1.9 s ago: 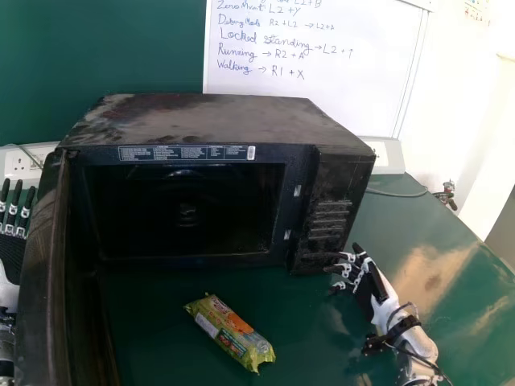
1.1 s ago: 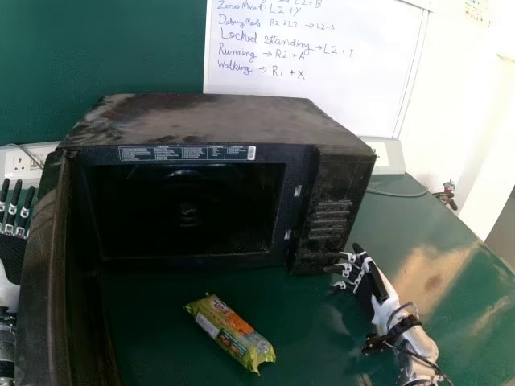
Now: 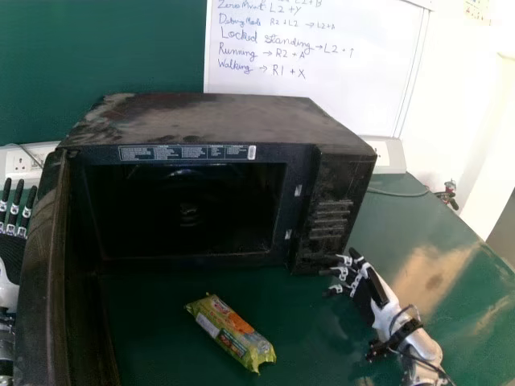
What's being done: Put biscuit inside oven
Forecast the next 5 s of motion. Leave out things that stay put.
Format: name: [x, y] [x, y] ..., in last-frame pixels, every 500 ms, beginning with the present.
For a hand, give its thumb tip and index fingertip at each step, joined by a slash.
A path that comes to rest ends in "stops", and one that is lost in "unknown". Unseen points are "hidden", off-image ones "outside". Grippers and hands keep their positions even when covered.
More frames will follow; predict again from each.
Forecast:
right robot hand: [351, 249]/[325, 257] [341, 254]/[315, 253] [337, 245]/[308, 243] [329, 246]/[300, 243] [317, 251]/[290, 244] [295, 262]/[278, 247] [273, 273]/[268, 247] [254, 281]/[260, 248] [243, 292]/[251, 255] [234, 304]/[242, 264] [229, 312]/[239, 271]

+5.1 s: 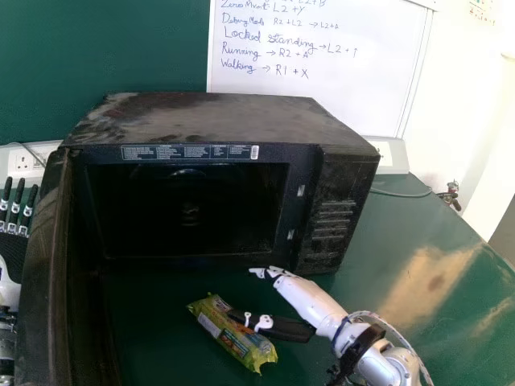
right robot hand: [228, 314]/[239, 272] [225, 322]/[238, 280] [223, 325]/[237, 282] [216, 326]/[235, 284] [214, 333]/[237, 290] [218, 340]/[242, 298] [222, 343]/[248, 303] [221, 346]/[249, 306] [218, 352]/[245, 312] [216, 358]/[241, 317] [216, 354]/[240, 318]

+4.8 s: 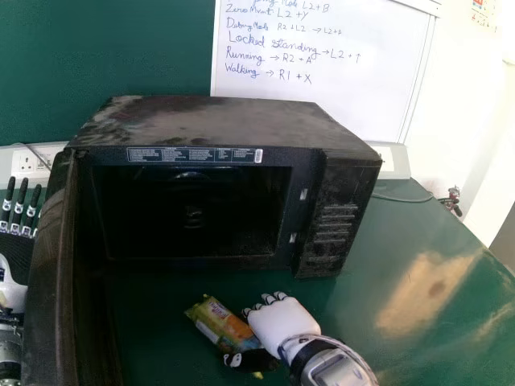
green biscuit packet: [230, 335] [232, 332] [234, 327] [236, 326] [235, 325] [233, 318] [229, 306] [229, 291] [232, 274] [228, 253] [224, 244]
right robot hand: [216, 357]/[240, 318] [217, 348]/[240, 316] [220, 334]/[241, 313] [221, 330]/[242, 311] [221, 327]/[244, 310] [220, 319]/[244, 304] [217, 307]/[243, 294] [217, 290]/[244, 279] [220, 273]/[248, 264] [216, 251]/[244, 243] [212, 242]/[238, 234]

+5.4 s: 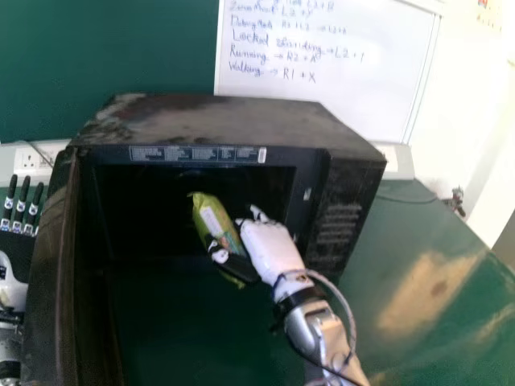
green biscuit packet: [220, 237] [215, 239] [208, 224] [201, 216] [198, 207] [195, 203] [198, 202] [202, 200] [199, 209] [195, 221] [195, 221]
right robot hand: [208, 236]/[234, 227] [203, 237]/[226, 228] [196, 223]/[220, 214] [189, 216]/[213, 206] [185, 206]/[209, 196] [182, 203]/[206, 193] [185, 201]/[210, 191] [191, 199]/[214, 190] [189, 201]/[212, 184] [185, 204]/[209, 177] [186, 207]/[210, 179]

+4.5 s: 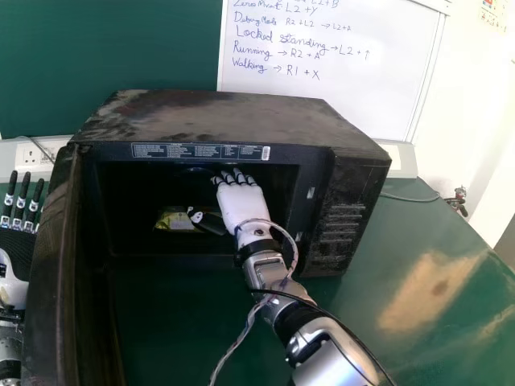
right robot hand: [185, 204]/[209, 177] [186, 207]/[210, 179] [187, 209]/[211, 180] [190, 212]/[215, 184] [202, 222]/[228, 196] [221, 237]/[238, 211] [258, 239]/[260, 220] [296, 242]/[282, 229] [334, 243]/[307, 237] [373, 237]/[342, 240] [389, 236]/[363, 233]

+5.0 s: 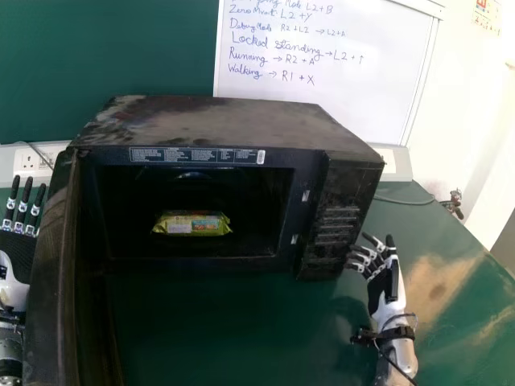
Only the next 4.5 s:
black microwave oven door: [66, 289] [66, 289] [67, 289] [68, 289] [108, 285] [184, 259] [210, 227] [206, 216] stops
left robot hand: [0, 249]/[18, 176] [0, 249]/[18, 176] [0, 251]/[16, 176] [0, 254]/[13, 175] [0, 261]/[21, 180] [0, 265]/[52, 191] [0, 256]/[79, 197] [3, 245]/[87, 198] [24, 226]/[107, 205] [64, 225]/[134, 219]
right robot hand: [389, 236]/[363, 233] [394, 239]/[372, 236] [395, 240]/[374, 237] [394, 240]/[373, 239] [392, 241]/[371, 240] stops

